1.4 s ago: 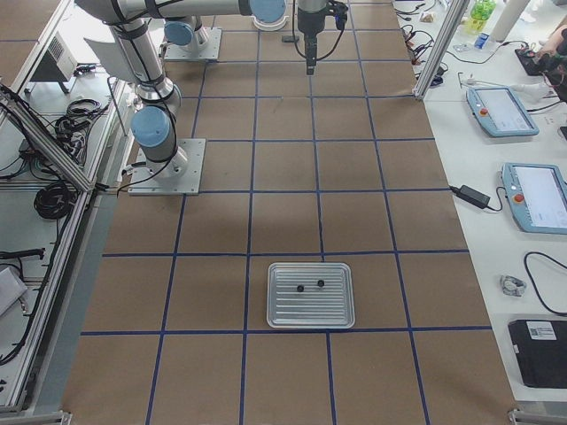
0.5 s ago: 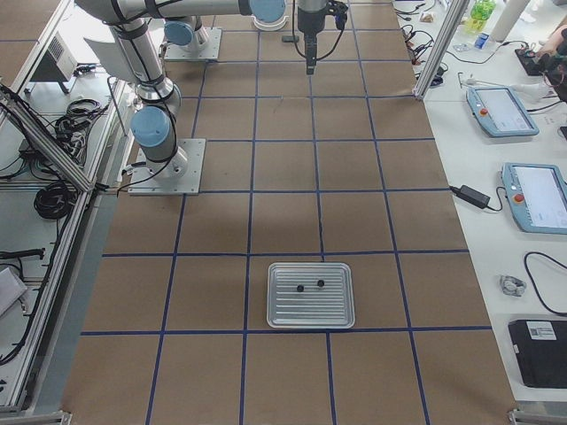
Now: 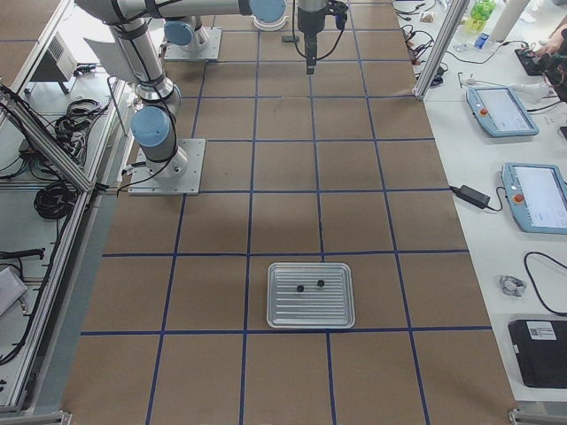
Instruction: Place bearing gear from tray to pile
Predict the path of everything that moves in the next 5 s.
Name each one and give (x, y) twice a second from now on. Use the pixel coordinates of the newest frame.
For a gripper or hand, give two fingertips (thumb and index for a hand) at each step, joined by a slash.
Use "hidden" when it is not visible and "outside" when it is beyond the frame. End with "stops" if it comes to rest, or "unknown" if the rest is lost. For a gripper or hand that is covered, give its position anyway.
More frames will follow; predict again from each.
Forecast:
human hand: (543, 52)/(537, 53) (545, 49)/(539, 49) (546, 46)/(540, 45) (547, 43)/(541, 42) (547, 43)/(541, 42) (547, 43)/(541, 42) (541, 49)/(534, 48) (533, 55)/(526, 54) stops
robot's right gripper: (308, 58)/(310, 74) (308, 58)/(310, 75) (309, 61)/(310, 78) (307, 81)/(313, 98) (305, 125)/(313, 148) (310, 205)/(321, 231) (308, 255)/(316, 282) (306, 271)/(312, 298) (302, 277)/(309, 303) (296, 280)/(302, 304) (295, 284)/(299, 300)

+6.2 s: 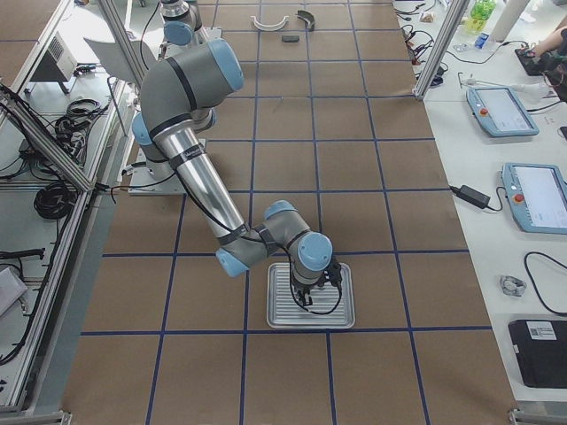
small black bearing gear: hidden hidden (320, 247) (331, 186) (320, 141) (309, 98) (300, 90) stops
robot's left gripper: outside outside outside outside outside outside outside outside outside/(302, 10) (307, 38)/(308, 50) (307, 66)/(309, 78)
robot's right gripper: (297, 289)/(299, 297) (299, 287)/(300, 294) (320, 248)/(322, 255) (333, 175)/(334, 181) (320, 117)/(320, 121) (303, 88)/(302, 92) (298, 87)/(297, 91) (303, 82)/(301, 94) (320, 102)/(320, 118) (325, 146)/(330, 165) (319, 199)/(326, 222)

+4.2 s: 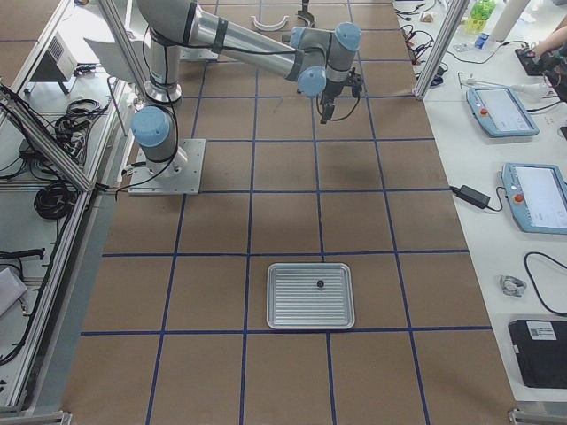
small black bearing gear: (299, 91) (299, 91) (299, 91) (299, 91) (299, 92) (300, 92) (300, 91) (300, 91) (303, 79) (308, 61) hidden
small black bearing gear: (320, 283) (320, 283) (320, 283) (320, 283) hidden hidden hidden hidden hidden (331, 184) (320, 147)
robot's left gripper: (307, 19)/(307, 30) (307, 53)/(309, 65) (304, 76)/(305, 89) (299, 84)/(300, 96) (301, 87)/(301, 98) (299, 89)/(300, 98) (298, 89)/(299, 97) (299, 91)/(299, 95) (302, 87)/(303, 91) (307, 63)/(307, 67) (307, 39)/(306, 43)
robot's right gripper: (325, 123)/(327, 140) (323, 171)/(329, 192) (313, 226)/(321, 251) (311, 262)/(319, 288) (316, 272)/(324, 298) (317, 275)/(323, 296) (317, 279)/(321, 293) (318, 282)/(321, 290) (328, 258)/(330, 265) (331, 187)/(333, 193) (317, 125)/(317, 130)

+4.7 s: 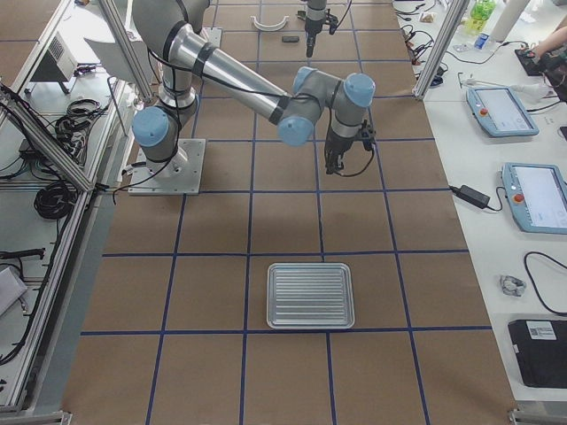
small black bearing gear: (329, 172) (315, 136) (302, 100) (294, 85) stops
robot's left gripper: (308, 54)/(308, 58) (305, 34)/(305, 38) (300, 27)/(300, 30) (296, 28)/(296, 31) (297, 23)/(297, 33) (303, 29)/(302, 40) (307, 47)/(308, 59) (301, 68)/(302, 81) (293, 80)/(293, 93) (292, 84)/(292, 96) (292, 88)/(292, 94)
robot's right gripper: (327, 165)/(328, 170) (313, 110)/(313, 114) (299, 84)/(299, 88) (293, 83)/(292, 87) (290, 85)/(290, 91) (297, 75)/(298, 89) (309, 78)/(313, 96) (307, 49)/(310, 66) (308, 52)/(310, 67) (309, 57)/(312, 73) (309, 60)/(313, 76)

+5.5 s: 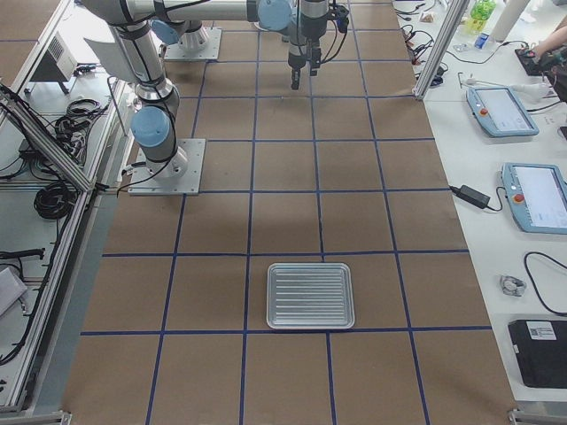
robot's left gripper: (295, 85)/(295, 90) (305, 62)/(305, 66) (306, 39)/(305, 42) (295, 31)/(294, 34) (289, 31)/(288, 34) (289, 27)/(288, 35) (296, 17)/(295, 28) outside/(299, 10) outside stops

